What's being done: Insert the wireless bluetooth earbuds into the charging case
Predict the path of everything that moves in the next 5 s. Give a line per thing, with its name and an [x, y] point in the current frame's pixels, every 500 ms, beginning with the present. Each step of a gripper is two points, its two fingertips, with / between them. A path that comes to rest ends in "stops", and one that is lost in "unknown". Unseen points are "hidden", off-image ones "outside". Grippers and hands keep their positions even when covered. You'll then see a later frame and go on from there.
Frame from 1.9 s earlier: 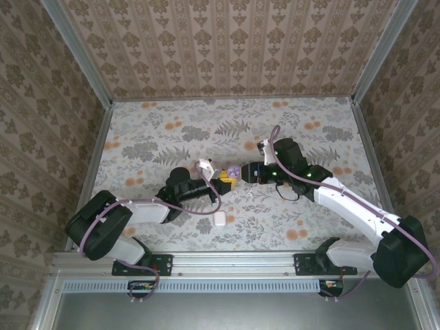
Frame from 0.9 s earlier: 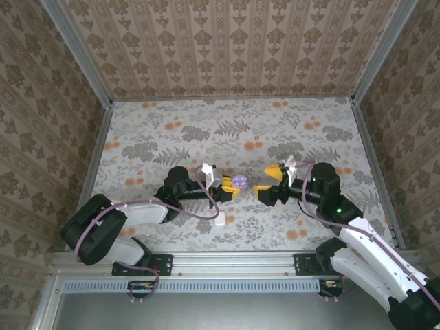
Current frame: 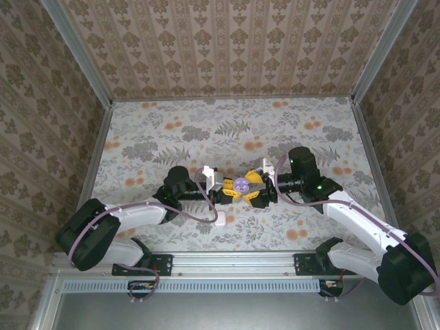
purple charging case: [241, 185] [241, 187] [241, 187] [241, 186] [245, 180] [265, 170] [280, 170] [284, 176] hidden hidden hidden
robot's left gripper: [240, 189]/[241, 193] [240, 188]/[241, 192] [240, 188]/[241, 192] [240, 188]/[241, 192] [235, 175]/[240, 190] [223, 170]/[233, 185] [218, 172]/[229, 186] [219, 170]/[230, 183] [220, 169]/[231, 182] [210, 168]/[223, 178] [197, 187]/[210, 192]
robot's right gripper: [243, 197]/[244, 181] [244, 196]/[244, 183] [247, 195]/[247, 182] [244, 190]/[244, 186] [250, 183]/[250, 180] [269, 171]/[270, 170] [283, 169]/[285, 169] [287, 175]/[288, 175] [289, 174]/[294, 173] [284, 163]/[293, 161] [253, 195]/[265, 194]

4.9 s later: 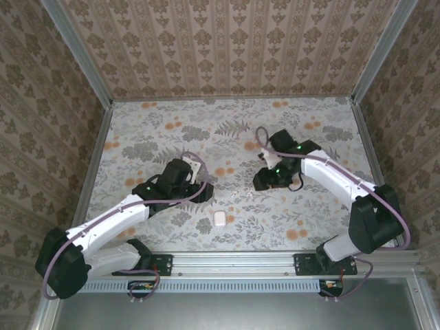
white charging case: [220, 219] [220, 219] [220, 219] [220, 219] hidden hidden hidden [235, 207] [238, 204] stops
robot's left gripper: [197, 184]/[211, 188] [203, 195]/[213, 209] [215, 205]/[215, 224] [218, 210]/[217, 229] [219, 209]/[218, 228] [220, 210]/[220, 224] [228, 201]/[229, 215] [235, 196]/[237, 209] [236, 193]/[239, 206] [236, 191]/[240, 207] [229, 185]/[234, 204]
robot's right gripper: [257, 188]/[268, 187] [256, 194]/[269, 194] [265, 193]/[278, 195] [265, 194]/[277, 197] [266, 195]/[278, 198] [267, 195]/[278, 198] [255, 199]/[262, 202] [244, 202]/[250, 203] [239, 200]/[244, 201] stops

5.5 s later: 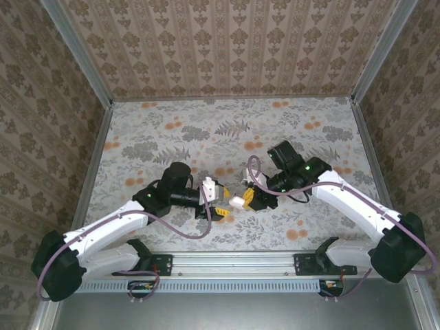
robot's left gripper: [229, 197]/[229, 212] [230, 201]/[229, 214] [230, 203]/[229, 213] [231, 203]/[231, 208] [234, 198]/[234, 203] [234, 199]/[234, 204] [234, 195]/[234, 206] [233, 198]/[234, 208] [234, 199]/[235, 208] [234, 202]/[235, 207] [235, 201]/[235, 205]
robot's right gripper: [244, 205]/[244, 202] [243, 209]/[242, 206] [240, 209]/[239, 206] [242, 210]/[239, 200] [245, 208]/[245, 193] [242, 202]/[242, 196] [242, 200]/[242, 196] [243, 201]/[242, 197] [241, 203]/[241, 199] [241, 202]/[240, 198] [240, 202]/[239, 193]

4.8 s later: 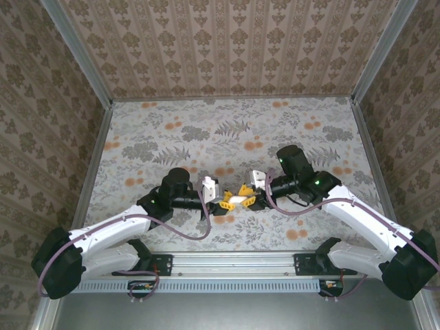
white charging case: [237, 200] [238, 196] [230, 189] [221, 182] [210, 175] [205, 173] [204, 173] [204, 173] [208, 178] [217, 181] [228, 172]
white earbud: [234, 194] hidden hidden [234, 194] [234, 194] [234, 194] [234, 194] [234, 194] hidden [245, 168] [241, 165]
robot's left gripper: [235, 201]/[235, 206] [234, 198]/[234, 202] [233, 198]/[233, 202] [216, 185]/[218, 188] [205, 179]/[208, 182] [202, 178]/[205, 181] [202, 178]/[204, 181] [202, 178]/[204, 181] [203, 182]/[206, 185] [213, 187]/[216, 190] [226, 176]/[228, 179]
robot's right gripper: [241, 204]/[239, 195] [242, 195]/[241, 186] [243, 183]/[244, 175] [246, 171]/[254, 168] [240, 186]/[248, 187] [233, 193]/[240, 193] [233, 194]/[237, 194] [233, 193]/[235, 193] [238, 189]/[239, 189] [245, 174]/[245, 174] [243, 167]/[243, 167]

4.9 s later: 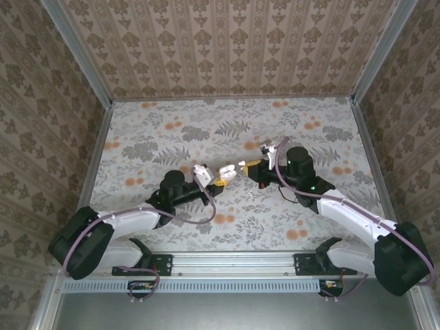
white earbud: [242, 164] [237, 167] [232, 168] [229, 167] [228, 168] [227, 170] [225, 171] [225, 170] [224, 169] hidden hidden
robot's right gripper: [244, 167]/[244, 167] [239, 170]/[239, 169] [233, 171]/[233, 171] [230, 170]/[230, 170] [229, 171]/[229, 171] [228, 173]/[229, 172] [227, 175]/[230, 171] [234, 169]/[242, 164] [228, 170]/[236, 171] [221, 169]/[228, 170] [220, 169]/[226, 170]

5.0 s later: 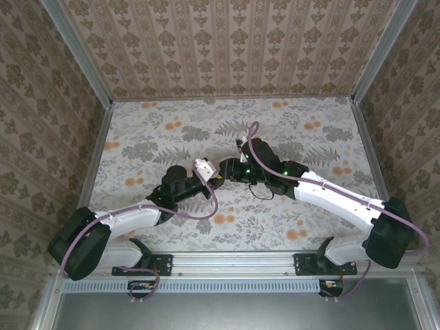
robot's left gripper: [225, 170]/[227, 173] [225, 171]/[227, 174] [225, 171]/[227, 174] [224, 171]/[226, 174] [225, 171]/[227, 174] [225, 171]/[228, 174] [225, 171]/[227, 174] [226, 172]/[228, 175] [226, 175]/[228, 178] [230, 182]/[231, 185] [231, 184]/[232, 187]
robot's right gripper: [220, 169]/[226, 170] [222, 169]/[229, 170] [222, 169]/[231, 170] [223, 169]/[236, 172] [220, 171]/[235, 174] [221, 171]/[235, 174] [223, 169]/[236, 172] [230, 170]/[240, 172] [227, 170]/[231, 169] [237, 175]/[240, 170] [237, 187]/[237, 172]

